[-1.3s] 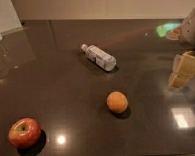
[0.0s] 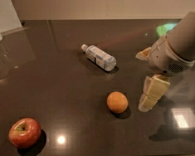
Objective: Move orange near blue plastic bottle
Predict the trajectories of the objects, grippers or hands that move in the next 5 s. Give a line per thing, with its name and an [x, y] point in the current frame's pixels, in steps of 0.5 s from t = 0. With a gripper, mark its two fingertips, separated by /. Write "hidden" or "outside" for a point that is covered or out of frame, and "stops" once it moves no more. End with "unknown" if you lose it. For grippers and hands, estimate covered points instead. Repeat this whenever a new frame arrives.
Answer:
orange: [117, 102] [117, 102] [117, 102] [117, 102] [117, 102] [120, 96] [123, 85] [126, 74] [124, 70] [122, 68] [121, 69]
robot gripper: [143, 110]/[137, 56] [129, 119]/[125, 66] [120, 126]/[116, 73] [117, 125]/[114, 79] [114, 115]/[113, 90] [116, 108]/[115, 85] [120, 97]/[120, 76] [122, 84]/[123, 66] [120, 79]/[122, 63] [118, 77]/[120, 62] [117, 78]/[119, 63]

